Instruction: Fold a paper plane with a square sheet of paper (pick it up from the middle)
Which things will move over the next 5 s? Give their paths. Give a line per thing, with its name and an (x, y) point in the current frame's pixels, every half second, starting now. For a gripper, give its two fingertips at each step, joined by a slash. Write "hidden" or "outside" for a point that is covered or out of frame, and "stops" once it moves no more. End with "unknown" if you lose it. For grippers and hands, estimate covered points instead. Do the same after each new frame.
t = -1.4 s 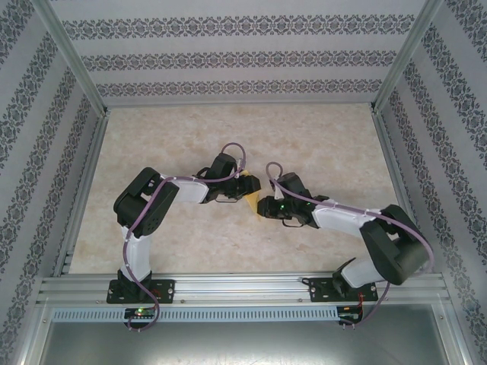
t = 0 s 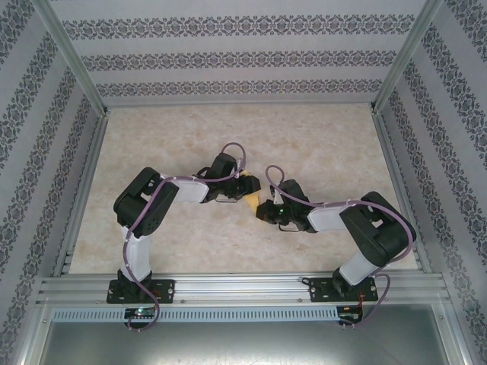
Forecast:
yellow folded paper: (251, 192) (253, 195) (253, 196) (253, 196) (252, 196) (251, 197) (250, 197) (249, 198) (244, 199) stops
robot's left gripper: (252, 192)/(260, 188) (252, 192)/(260, 189) (252, 192)/(260, 188) (252, 192)/(260, 188) (251, 190)/(259, 186) (256, 183)/(265, 179) (261, 185)/(270, 181) (252, 189)/(261, 185) (247, 191)/(255, 187) stops
robot's right gripper: (256, 214)/(256, 214) (259, 219)/(259, 219) (260, 219)/(261, 220) (254, 210)/(254, 210) (253, 212)/(253, 212) (253, 212)/(254, 212) (253, 212)/(254, 212) (253, 212)/(254, 212) (253, 212)/(253, 212) (247, 210)/(247, 210) (244, 214)/(244, 214)

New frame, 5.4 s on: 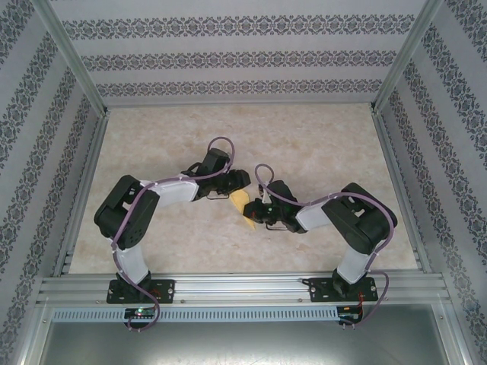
yellow folded paper: (240, 199) (241, 200) (238, 201) (232, 201) (229, 200) stops
robot's left gripper: (240, 186)/(249, 182) (246, 187)/(256, 183) (235, 194)/(242, 191) (228, 193)/(235, 190) (225, 192)/(232, 188) (220, 189)/(227, 185) (211, 184)/(218, 180) (205, 176)/(213, 171) (225, 192)/(230, 189) stops
robot's right gripper: (243, 213)/(243, 213) (240, 214)/(240, 214) (240, 213)/(240, 213) (238, 211)/(238, 211) (236, 211)/(236, 211) (233, 212)/(233, 212) (233, 213)/(233, 213) (233, 213)/(233, 213) (232, 214)/(232, 214) (225, 207)/(225, 207) (231, 214)/(231, 214)

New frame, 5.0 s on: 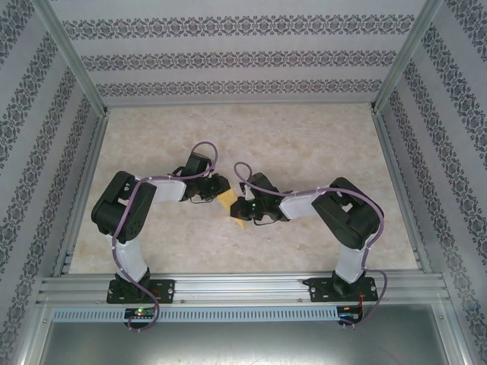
robot's left gripper: (225, 190)/(229, 188) (225, 190)/(228, 188) (225, 191)/(228, 188) (225, 190)/(229, 188) (225, 191)/(228, 189) (225, 191)/(229, 189) (226, 191)/(229, 189) (226, 191)/(229, 189) (226, 191)/(230, 188) (220, 188)/(225, 186) (211, 186)/(216, 183)
robot's right gripper: (231, 214)/(231, 214) (239, 221)/(239, 221) (243, 223)/(243, 223) (239, 225)/(239, 225) (244, 231)/(244, 231) (231, 214)/(231, 214) (240, 228)/(241, 228) (241, 221)/(242, 221) (236, 217)/(236, 217) stops

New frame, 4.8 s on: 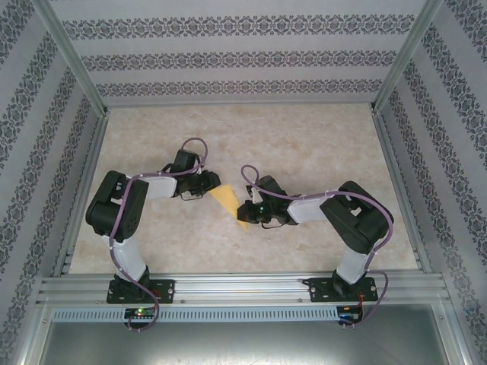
robot's left gripper: (214, 186)/(219, 183) (207, 179)/(214, 176) (233, 196)/(239, 193) (233, 195)/(238, 193) (231, 193)/(236, 191) (226, 192)/(234, 189) (213, 178)/(230, 176) (223, 192)/(239, 192) (221, 199)/(235, 199) (220, 199)/(227, 200) (217, 203)/(218, 203)
robot's right gripper: (238, 217)/(238, 217) (237, 218)/(237, 218) (235, 218)/(235, 218) (236, 219)/(236, 220) (245, 232)/(245, 232) (243, 216)/(245, 216) (259, 204)/(266, 205) (256, 204)/(264, 206) (259, 205)/(267, 207) (259, 205)/(267, 207) (240, 205)/(248, 207)

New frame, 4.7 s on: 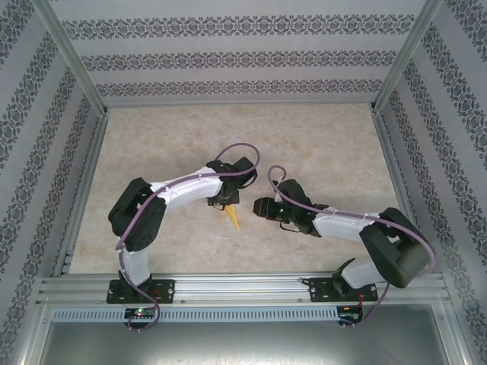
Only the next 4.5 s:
yellow folded paper: (226, 203) (224, 206) (224, 206) (224, 207) (223, 207) (223, 207) (223, 206) (224, 205) (228, 199) (243, 188)
robot's left gripper: (218, 199)/(222, 199) (214, 205)/(215, 205) (215, 204)/(215, 204) (215, 204)/(215, 203) (214, 203)/(215, 203) (213, 204)/(214, 204) (214, 202)/(214, 202) (214, 202)/(214, 202) (211, 199)/(222, 196) (198, 196)/(211, 192)
robot's right gripper: (255, 207)/(263, 209) (232, 205)/(240, 207) (226, 207)/(233, 209) (227, 205)/(235, 206) (222, 206)/(231, 207) (222, 209)/(230, 210) (222, 210)/(229, 211) (224, 212)/(228, 212) (229, 208)/(229, 208) (251, 194)/(251, 194)

